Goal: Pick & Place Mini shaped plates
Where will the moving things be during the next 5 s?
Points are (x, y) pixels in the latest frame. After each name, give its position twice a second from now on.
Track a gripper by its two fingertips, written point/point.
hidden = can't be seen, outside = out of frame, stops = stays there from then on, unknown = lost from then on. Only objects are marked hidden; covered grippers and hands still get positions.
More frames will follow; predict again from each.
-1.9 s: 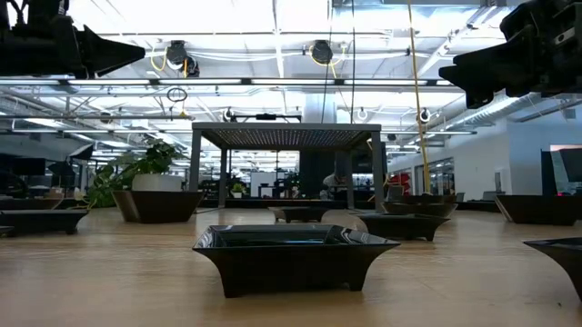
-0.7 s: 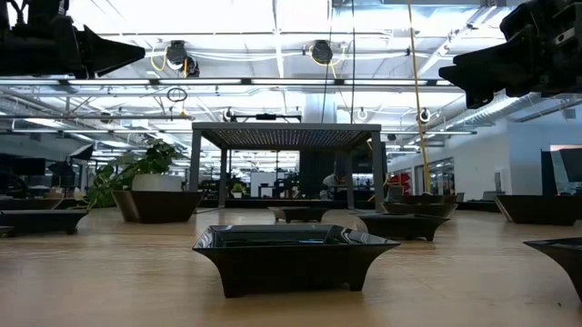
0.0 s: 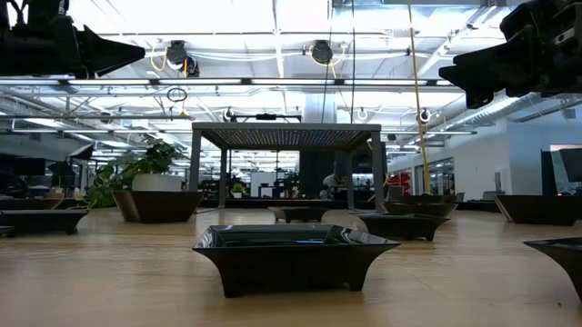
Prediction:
robot's right gripper: (456, 95)/(444, 103) (456, 95)/(444, 103) (456, 95)/(444, 103) (456, 95)/(444, 103) (456, 95)/(444, 103) (456, 47)/(445, 66) outside/(457, 19) outside/(438, 16) (434, 94)/(428, 105) (454, 177)/(437, 176) (453, 216)/(431, 209)

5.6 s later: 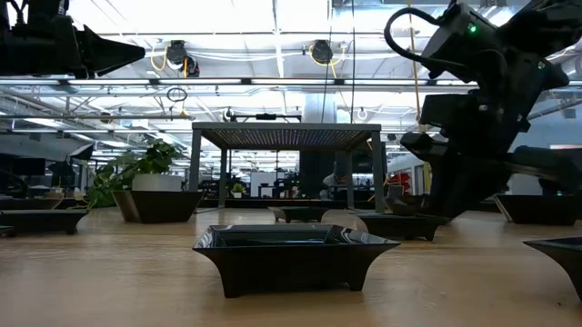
black round mini plate: (418, 208) (411, 144) (364, 79) (344, 98) (336, 114) (336, 119) (339, 124) stops
robot's left gripper: (143, 52)/(144, 49) (143, 52)/(144, 49) (143, 52)/(144, 49) (143, 52)/(144, 49) (143, 52)/(144, 49) (143, 52)/(144, 49) (143, 52)/(144, 49) (143, 52)/(144, 49) (144, 53)/(143, 48) (144, 52)/(142, 42) outside
robot's right gripper: (434, 233)/(431, 231) (419, 142)/(419, 142) (355, 46)/(355, 46) (337, 118)/(337, 118) (325, 117)/(325, 117) (326, 120)/(327, 119) (327, 86)/(332, 87) outside outside outside outside

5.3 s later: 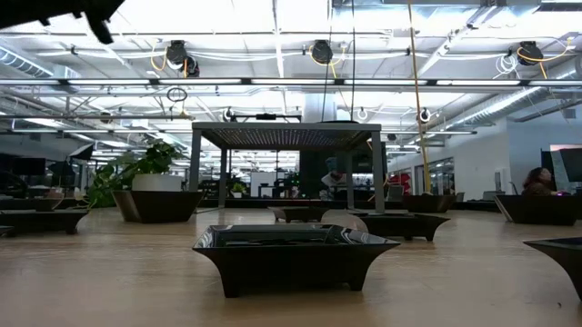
black square mini bowl: (158, 206) (158, 206) (158, 206) (162, 206) (170, 206) (170, 206) (213, 116) (261, 46) (253, 117) (249, 119) (247, 122)
robot's left gripper: outside (190, 48)/(181, 36) (145, 142)/(126, 138) (142, 189)/(120, 193) (158, 196)/(139, 203) (156, 208)/(153, 209) (202, 87)/(202, 87) (268, 56)/(268, 56) (257, 119)/(257, 119) (256, 116)/(255, 118) (256, 89)/(255, 96)

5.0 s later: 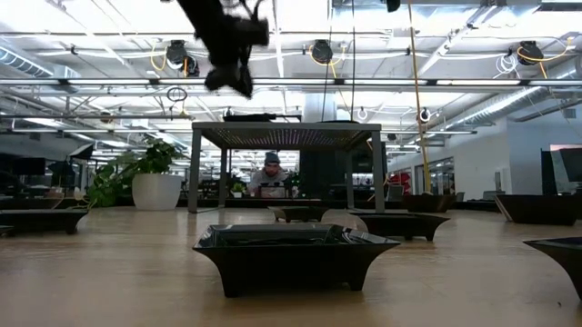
black footed mini plate: (299, 214) (299, 214) (299, 214) (300, 207) (301, 203) (301, 213) (303, 211) (307, 203) (297, 186) (301, 155) (304, 125)
robot's left gripper: (256, 89)/(255, 96) outside outside outside outside outside outside outside outside outside outside
robot's right gripper: outside (316, 31)/(320, 38) (292, 114)/(293, 118) (304, 215)/(299, 213) (303, 217)/(299, 214) (303, 210)/(299, 205) (314, 224)/(310, 218) (317, 225)/(317, 223) (305, 164)/(305, 164) (312, 73)/(312, 73) (314, 115)/(314, 115)

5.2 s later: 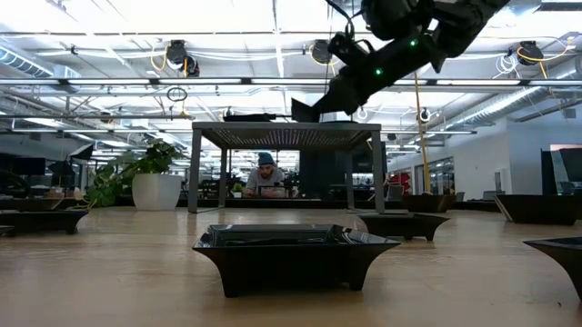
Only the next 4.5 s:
robot's left gripper: outside outside outside outside (107, 68)/(103, 59) (19, 163)/(2, 164) outside (41, 188)/(47, 189) (37, 200)/(47, 204) (38, 216)/(45, 221)
robot's right gripper: (312, 117)/(312, 117) (307, 120)/(307, 120) (305, 120)/(306, 120) (300, 70)/(305, 72) outside outside outside stops

